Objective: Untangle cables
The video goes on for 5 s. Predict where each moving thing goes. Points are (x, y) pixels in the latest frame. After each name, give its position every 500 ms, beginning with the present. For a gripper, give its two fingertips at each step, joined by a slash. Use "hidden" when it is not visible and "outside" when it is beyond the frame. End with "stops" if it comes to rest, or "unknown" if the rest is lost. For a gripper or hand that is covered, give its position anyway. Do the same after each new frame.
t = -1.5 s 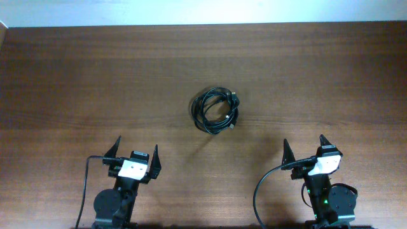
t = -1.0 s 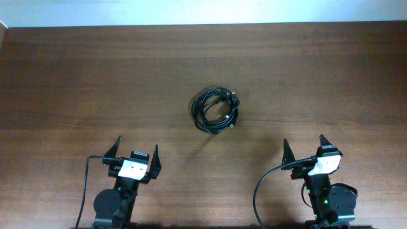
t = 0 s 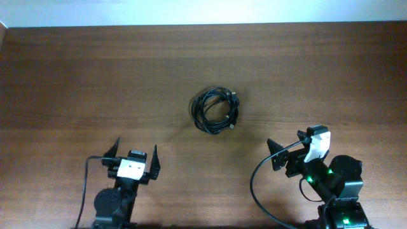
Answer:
black cable with gold plug: (215, 109) (215, 109) (215, 109) (214, 109) (214, 109) (211, 108) (188, 73) (167, 64) (153, 59) (167, 52) (99, 60)
long thick black cable: (215, 111) (215, 111) (215, 111) (214, 111) (214, 111) (211, 110) (193, 85) (178, 90) (169, 93) (188, 95) (328, 109)
thin black cable: (216, 111) (216, 111) (216, 111) (215, 111) (215, 111) (212, 111) (191, 88) (176, 93) (167, 97) (202, 86) (372, 105)
robot's left gripper: (120, 139)/(154, 146) (137, 104)/(169, 111) (165, 85)/(189, 84) (181, 102)/(204, 108) (185, 104)/(210, 112) (185, 97)/(199, 101) (162, 41)/(162, 41) (116, 36)/(116, 36) (114, 38)/(114, 38) (114, 38)/(114, 38) (42, 46)/(42, 46)
robot's right gripper: (269, 141)/(297, 133) (268, 105)/(302, 99) (253, 89)/(283, 84) (264, 93)/(296, 88) (264, 95)/(296, 89) (264, 95)/(296, 89) (214, 98)/(240, 83) (170, 126)/(182, 101) (161, 106)/(182, 87) (222, 56)/(222, 56) outside

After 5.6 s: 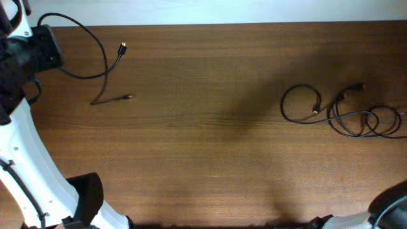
long thick black cable: (329, 112) (329, 112) (330, 107) (252, 102) (258, 96) (300, 74) (263, 75) (243, 74) stops
thin black cable: (372, 118) (369, 119) (363, 114) (258, 91) (246, 82) (356, 48) (240, 61) hidden hidden (349, 62) (366, 64)
robot's left gripper: (43, 45)/(43, 45) (50, 43)/(50, 43) (50, 43)/(50, 43) (52, 44)/(52, 44) (54, 44)/(54, 44) (58, 44)/(58, 44) (51, 45)/(51, 45) (48, 46)/(48, 46) stops
robot's right gripper: outside (393, 79)/outside (344, 122)/(344, 122) (192, 66)/(192, 66) (228, 48)/(228, 48) outside outside outside outside outside (254, 61)/(272, 42)

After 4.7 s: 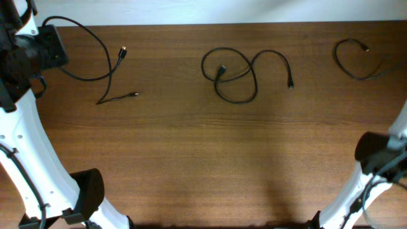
black cable with gold plug: (92, 60) (92, 60) (94, 60) (95, 61) (95, 62) (95, 62) (96, 62) (97, 62) (100, 61) (186, 68) (231, 61)
long thick black cable: (243, 74) (243, 74) (243, 74) (243, 74) (242, 74) (238, 71) (278, 83) (324, 96) (361, 107) stops
robot's left gripper: (47, 46)/(47, 46) (47, 47)/(47, 47) (50, 46)/(50, 46) (50, 46)/(50, 46) (53, 48)/(53, 48) (53, 48)/(53, 48) (53, 48)/(53, 48) (54, 48)/(54, 48) (56, 48)/(56, 48) (201, 43)/(201, 43) (227, 22)/(227, 22)
robot's right gripper: outside (242, 76)/(255, 52) (242, 49)/(262, 62) (263, 57)/(287, 66) (250, 62)/(272, 77) (251, 71)/(251, 71) (363, 84)/(363, 84) outside (363, 103)/(380, 122) (305, 36)/(334, 35) (261, 14)/(287, 27)

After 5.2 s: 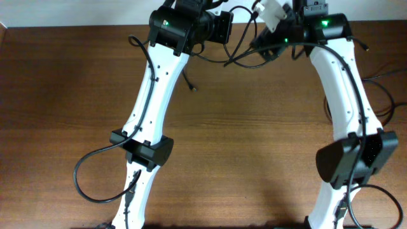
black cable with gold plug: (225, 53) (227, 54) (241, 52) (311, 61) (393, 137) hidden (403, 161) (396, 109) hidden hidden hidden
robot's left gripper: (225, 24)/(225, 24) (223, 25)/(223, 25) (230, 26)/(230, 26) (167, 24)/(200, 26) (163, 22)/(196, 25) (163, 21)/(197, 24) (162, 24)/(196, 27) (162, 26)/(196, 29) (107, 15)/(154, 17) (59, 38)/(116, 36) (59, 38)/(115, 36)
robot's right gripper: (252, 44)/(273, 20) (231, 48)/(241, 20) (257, 23)/(257, 23) outside outside outside outside (402, 27)/outside (287, 22)/outside (287, 23)/outside (294, 22)/(331, 1)

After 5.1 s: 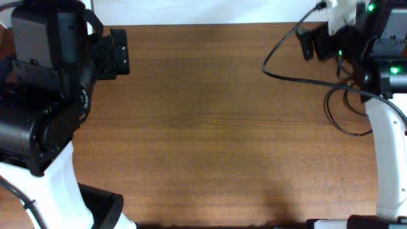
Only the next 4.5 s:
robot's left gripper: (59, 38)/(115, 36) (58, 38)/(115, 37) (58, 38)/(114, 36) (62, 33)/(118, 31) (95, 34)/(141, 30) (107, 125)/(146, 130) (123, 138)/(157, 144) stops
robot's right gripper: (298, 31)/(335, 12) (303, 113)/(345, 105) (292, 140)/(327, 132) stops

